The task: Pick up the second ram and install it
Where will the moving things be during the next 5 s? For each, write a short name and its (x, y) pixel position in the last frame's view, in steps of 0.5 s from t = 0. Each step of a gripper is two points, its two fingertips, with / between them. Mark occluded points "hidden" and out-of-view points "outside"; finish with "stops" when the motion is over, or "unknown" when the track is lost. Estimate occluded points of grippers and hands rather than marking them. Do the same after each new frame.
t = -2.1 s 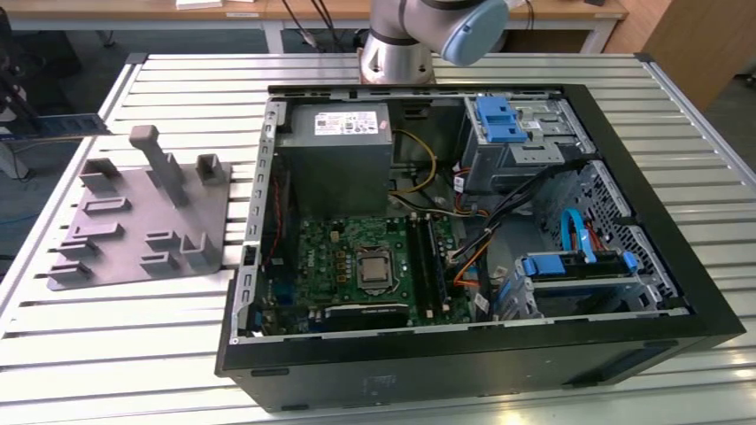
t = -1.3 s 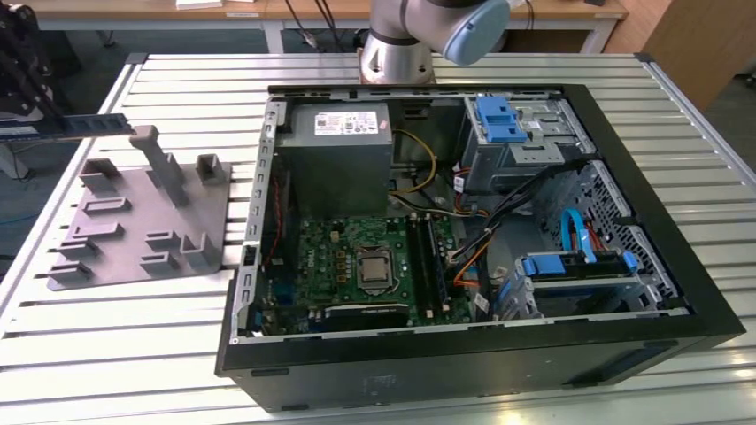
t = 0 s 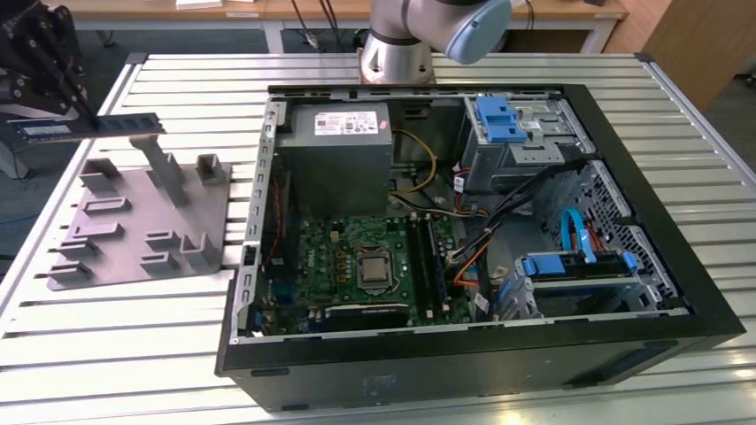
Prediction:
blue RAM stick: (86, 126) (102, 126) (114, 126) (126, 125) (139, 125) (149, 125) (158, 125) (166, 125) (175, 125) (182, 125) (188, 124)
gripper: (104, 121)/(102, 124) (118, 121)/(116, 124) (131, 121)/(130, 124) (142, 122)/(141, 125) (152, 122)/(152, 125) (163, 122)/(162, 125) (172, 122)/(172, 125) (182, 122)/(181, 125) (190, 122)/(189, 125) (196, 122)/(196, 125) (202, 122)/(202, 125)

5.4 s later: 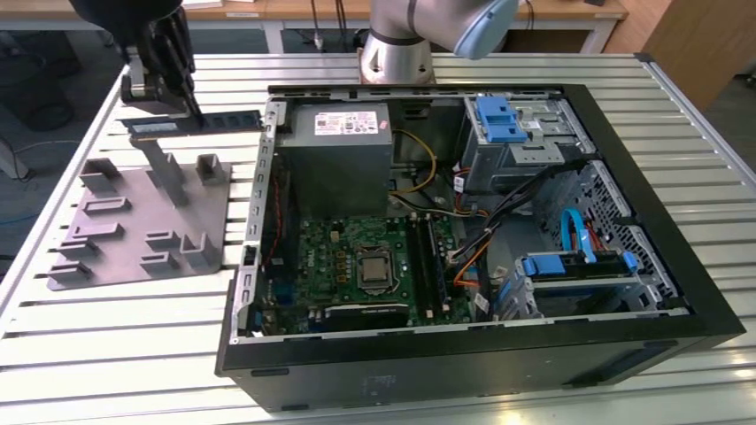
blue RAM stick: (193, 124) (199, 124) (205, 124) (209, 124) (213, 124) (218, 124) (225, 124) (234, 124) (243, 124) (252, 124) (260, 123)
gripper: (207, 122)/(207, 125) (213, 122)/(212, 125) (218, 122)/(217, 125) (222, 122)/(222, 125) (226, 122)/(226, 125) (230, 122)/(230, 125) (238, 122)/(237, 125) (247, 122)/(247, 125) (255, 122)/(255, 125) (262, 123)/(262, 125) (271, 123)/(271, 125)

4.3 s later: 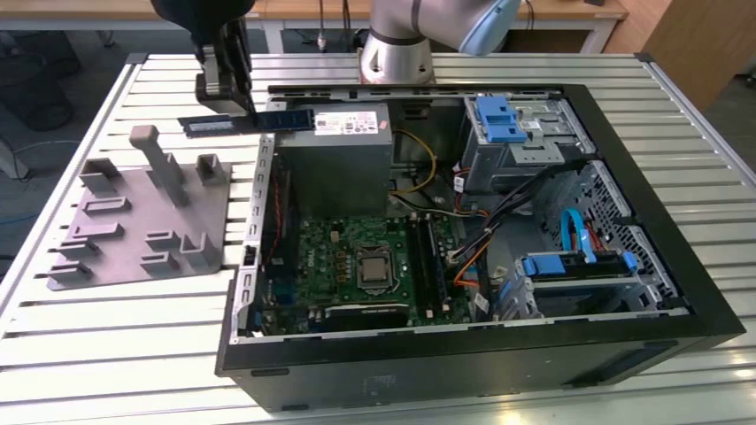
blue RAM stick: (248, 124) (257, 123) (265, 123) (273, 123) (282, 123) (291, 123) (301, 123) (311, 123) (318, 122) (326, 122) (335, 122)
gripper: (260, 123)/(259, 125) (267, 123)/(267, 125) (277, 123)/(277, 126) (286, 123)/(286, 126) (295, 123)/(295, 126) (304, 123)/(304, 126) (313, 123)/(313, 126) (321, 123)/(322, 126) (329, 123)/(330, 126) (337, 124)/(337, 126) (345, 124)/(345, 126)

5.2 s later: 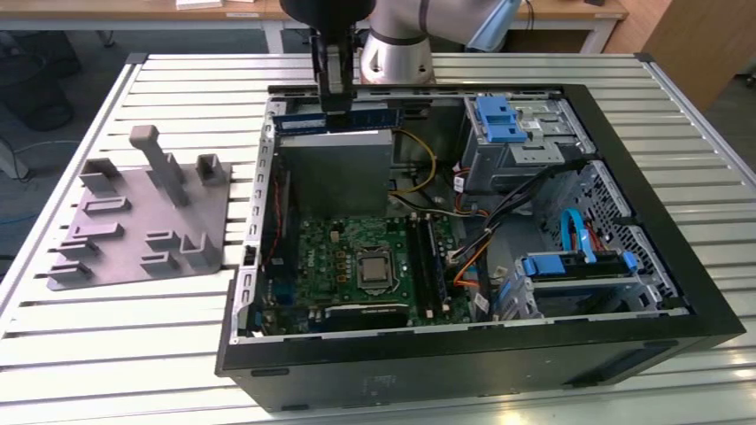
blue RAM stick: (338, 122) (345, 122) (352, 122) (359, 122) (363, 125) (364, 134) (366, 143) (370, 151) (377, 164) (383, 178) (390, 191)
gripper: (348, 124)/(349, 127) (357, 124)/(357, 127) (365, 124)/(365, 127) (373, 124)/(374, 127) (374, 124)/(374, 127) (374, 135)/(375, 138) (375, 146)/(375, 149) (381, 155)/(382, 158) (389, 165)/(390, 167) (396, 176)/(397, 179) (403, 189)/(403, 192)

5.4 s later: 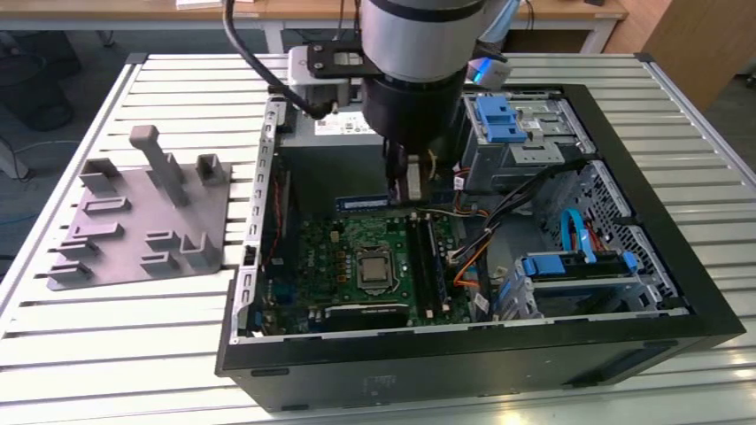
blue RAM stick: (396, 202) (405, 212) (415, 222) stops
gripper: (406, 203)/(406, 206) (411, 218)/(412, 221) (421, 224)/(422, 228) stops

